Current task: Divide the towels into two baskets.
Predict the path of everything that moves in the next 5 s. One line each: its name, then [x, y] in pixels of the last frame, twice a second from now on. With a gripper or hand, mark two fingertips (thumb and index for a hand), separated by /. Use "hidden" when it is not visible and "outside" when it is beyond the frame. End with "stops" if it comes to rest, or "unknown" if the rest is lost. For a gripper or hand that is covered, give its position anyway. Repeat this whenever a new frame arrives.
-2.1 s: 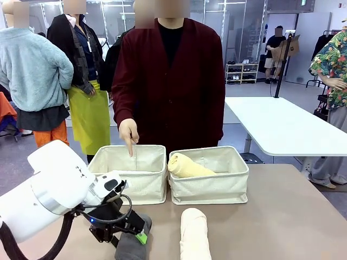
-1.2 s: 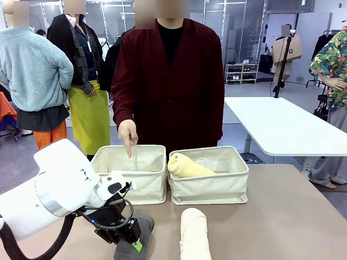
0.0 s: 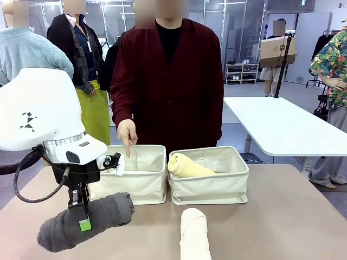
dark gray rolled towel: [86, 222] [88, 212] [109, 164] [119, 150] [123, 152] [126, 155] [127, 162] [128, 163] [127, 164] [127, 164] [128, 166]
robot's left gripper: [88, 228]/[89, 218] [90, 219]/[91, 208] [109, 161]/[113, 153] [118, 154]/[122, 148] [122, 157]/[125, 152] [124, 160]/[127, 154] [123, 168]/[130, 157] stops

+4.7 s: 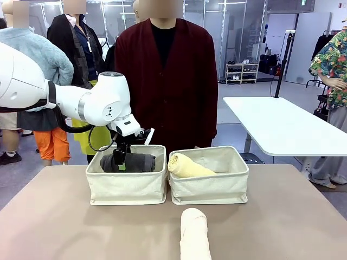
hand on the right: outside outside outside outside outside [197, 142]/[203, 151] [209, 136]/[218, 148] [209, 141]/[219, 154] [204, 140]/[214, 154] [199, 142]/[209, 155] [195, 142]/[205, 155]
robot's left gripper: [123, 169]/[129, 155] [125, 164]/[130, 150] [108, 147]/[110, 135] [58, 155]/[60, 155] outside/[7, 186] outside outside outside stops
robot's right gripper: outside outside outside outside outside outside outside outside outside [300, 201]/[288, 192] [256, 209]/[238, 201]

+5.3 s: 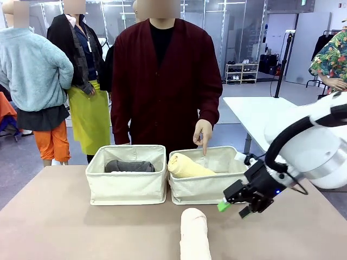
pale pink rolled towel: [195, 238] [195, 238] [194, 239] [191, 240] [191, 240] [209, 240] [264, 220] [308, 193] [323, 194] [304, 186] [245, 159]
robot's right gripper: [241, 217]/[222, 209] [215, 234]/[194, 228] [208, 243]/[185, 236] [187, 240]/[182, 239] [186, 240]/[183, 239] [201, 239]/[192, 240] [248, 215]/[245, 222] [295, 190]/[299, 198] [308, 193]/[313, 200] [295, 187]/[300, 194] [226, 156]/[229, 162]

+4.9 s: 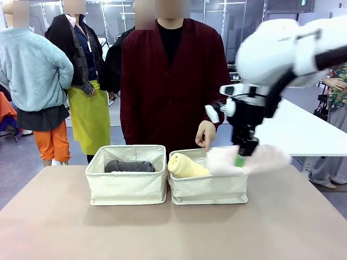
pale pink rolled towel: [248, 160] [234, 153] [220, 146] [210, 145] [207, 154] [204, 163] [202, 168] stops
hand on the right: [197, 142]/[207, 157] [196, 141]/[206, 154] [196, 139]/[204, 152] [195, 138]/[204, 150] outside outside outside outside outside outside outside
robot's right gripper: [236, 161]/[239, 166] [213, 143]/[216, 147] [206, 141]/[209, 145] [203, 138]/[205, 146] [206, 137]/[209, 147] [206, 136]/[209, 147] [206, 136]/[209, 147] [206, 136]/[209, 146] [244, 132]/[246, 140] [312, 141]/[311, 140] outside

